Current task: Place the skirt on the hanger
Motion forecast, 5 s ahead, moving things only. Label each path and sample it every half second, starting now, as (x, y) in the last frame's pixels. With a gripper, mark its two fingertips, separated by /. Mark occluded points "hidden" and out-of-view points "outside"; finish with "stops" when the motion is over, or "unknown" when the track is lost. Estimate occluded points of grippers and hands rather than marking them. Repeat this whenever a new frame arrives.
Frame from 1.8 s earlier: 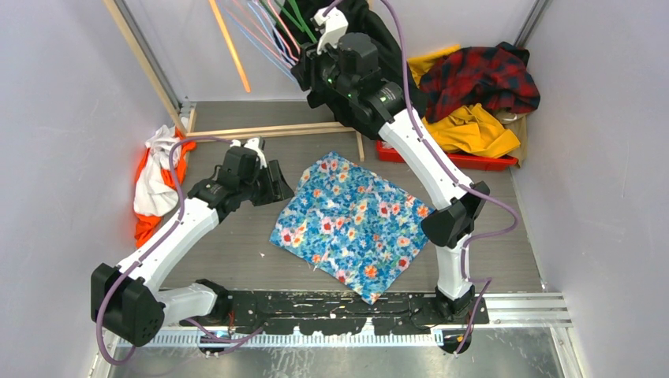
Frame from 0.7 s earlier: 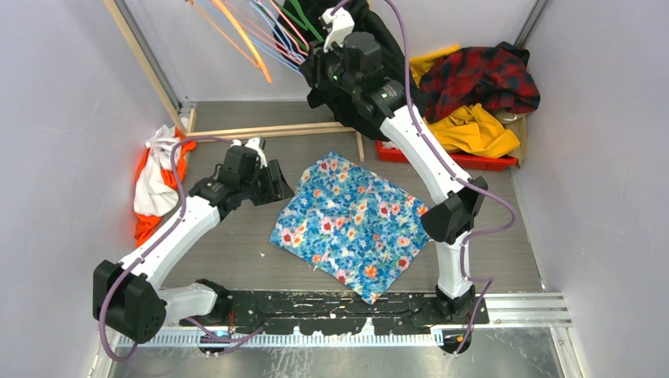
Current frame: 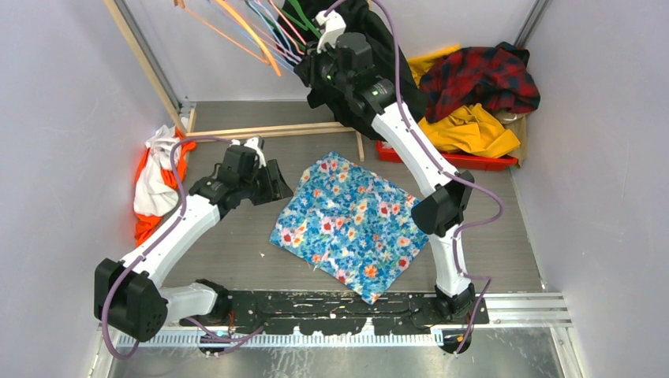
light blue wire hanger: (275, 28) (273, 27) (271, 24) (265, 24) (261, 26) (259, 29) (260, 28) (261, 31) (258, 31) (258, 37) (259, 37)
robot's right gripper: (294, 70)/(299, 68) (289, 68)/(290, 68) (285, 61)/(286, 61) (282, 57)/(283, 57) (278, 62)/(281, 60) (282, 59)/(283, 59) (278, 64)/(284, 62) (278, 67)/(283, 64) (276, 69)/(283, 66) (273, 73)/(281, 69) (279, 74)/(287, 70)

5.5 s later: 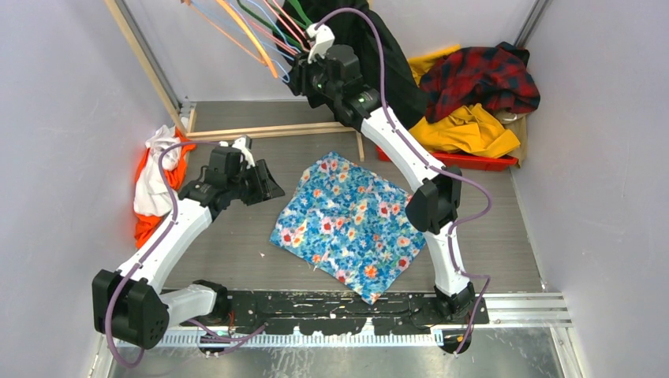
light blue wire hanger: (261, 38) (261, 38) (261, 38) (261, 37) (262, 32) (262, 30) (262, 31) (265, 33) (272, 37) (290, 78) (299, 140)
robot's right gripper: (282, 80)/(292, 76) (281, 91)/(293, 84) (281, 90)/(293, 84) (282, 82)/(294, 76) (283, 65)/(289, 62) (284, 62)/(285, 61) (281, 63)/(282, 62) (281, 48)/(282, 48) (297, 50)/(299, 50) (327, 106)/(329, 106) (348, 158)/(349, 158)

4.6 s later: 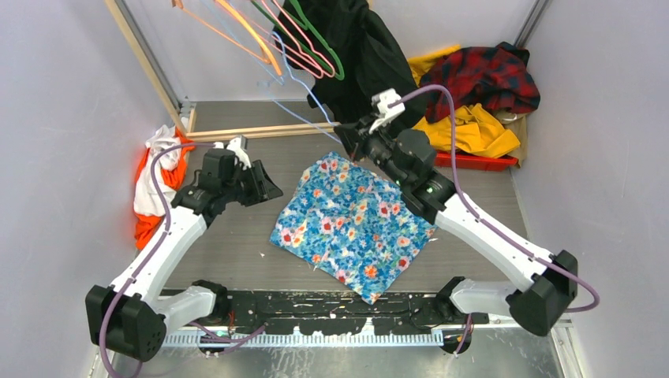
blue floral skirt: (354, 223) (354, 223) (354, 223) (354, 223) (354, 223) (354, 223) (353, 223) (348, 223) (343, 223) (334, 220) (330, 219)
light blue wire hanger: (295, 92) (301, 158) (290, 214) (294, 238) (298, 247) (301, 247) (302, 247) (304, 238) (315, 220) (324, 213) (328, 210)
robot's left gripper: (271, 195)/(281, 192) (268, 199)/(279, 196) (267, 210)/(277, 208) (268, 226)/(276, 224) (272, 237)/(281, 235) (264, 235)/(280, 232) (281, 230)/(281, 230) (275, 229)/(275, 229) (272, 248)/(273, 248) (276, 261)/(277, 260) (276, 265)/(277, 265)
robot's right gripper: (336, 126)/(337, 126) (344, 184)/(345, 183) (323, 245)/(324, 244) (322, 268)/(323, 268) (322, 277)/(323, 277) (328, 278)/(329, 277) (328, 275)/(329, 274) (323, 267)/(324, 267) (332, 263)/(333, 263) (340, 255)/(341, 255) (337, 249)/(338, 249)

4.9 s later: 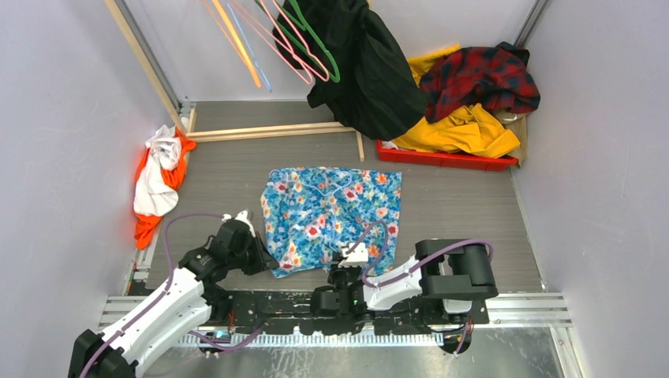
light blue wire hanger: (327, 210) (334, 207) (338, 205) (338, 210) (343, 204) (343, 203) (342, 198) (345, 193) stops
robot's left gripper: (276, 264)/(277, 264) (281, 265)/(281, 265) (279, 271)/(280, 270) (283, 271)/(284, 271) (286, 276)/(288, 276) (285, 275)/(290, 274) (286, 273)/(291, 271) (288, 265)/(293, 264) (325, 198)/(332, 196) (324, 184)/(334, 164) (337, 175)/(344, 154)
robot's right gripper: (337, 250)/(338, 250) (347, 244)/(348, 244) (357, 245)/(358, 245) (347, 252)/(348, 252) (362, 249)/(364, 249) (359, 245)/(360, 244) (357, 239)/(359, 239) (361, 230)/(363, 230) stops

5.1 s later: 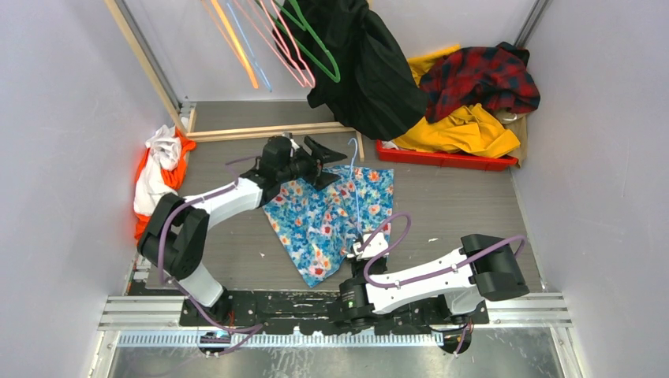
blue floral skirt: (327, 218) (327, 218) (333, 214) (332, 213) (330, 212) (329, 211) (328, 211) (327, 211) (326, 211) (321, 209) (314, 207)
light blue wire hanger: (346, 193) (346, 193) (347, 194) (343, 192) (339, 190) (337, 190) (336, 190) (335, 190) (333, 190) (327, 186) (320, 182)
robot's left gripper: (341, 176)/(346, 157) (350, 175)/(352, 170) (353, 168)/(353, 167) (347, 161)/(347, 160) (343, 161)/(343, 160) (339, 161)/(339, 160) (339, 162)/(340, 161) (338, 164)/(338, 164) (337, 166)/(337, 165) (330, 163)/(330, 162) (324, 161)/(325, 161)
robot's right gripper: (364, 232)/(365, 232) (364, 233)/(366, 233) (362, 236)/(364, 235) (335, 257)/(351, 252) (300, 301)/(336, 276) (307, 265)/(348, 243) (365, 252)/(396, 230) (358, 287)/(386, 261) (325, 297)/(356, 268) (306, 249)/(330, 223) (325, 221)/(350, 206)

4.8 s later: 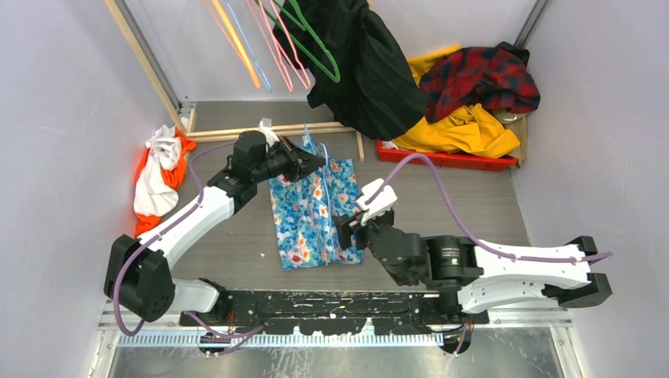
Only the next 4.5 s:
blue floral skirt: (316, 207) (312, 207) (312, 206) (326, 208) (352, 209) (352, 217) (350, 209) (362, 197) (370, 180) (375, 158)
light blue wire hanger: (321, 183) (317, 181) (316, 179) (324, 174) (337, 163) (336, 169) (346, 155) (351, 142) (359, 124) (370, 102)
robot's left gripper: (325, 161)/(325, 161) (321, 159)/(322, 158) (319, 159)/(320, 158) (323, 152)/(323, 152) (328, 142)/(328, 141) (328, 148)/(330, 144) (318, 129)/(325, 123) (300, 133)/(308, 129) (294, 141)/(302, 136) (282, 138)/(290, 133)
robot's right gripper: (332, 216)/(358, 201) (318, 227)/(343, 214) (326, 210)/(334, 207) (335, 206)/(336, 205) (346, 197)/(347, 196) (349, 197)/(350, 197) (365, 191)/(366, 190) (374, 185)/(374, 185) (368, 160)/(368, 160) (381, 126)/(382, 126)

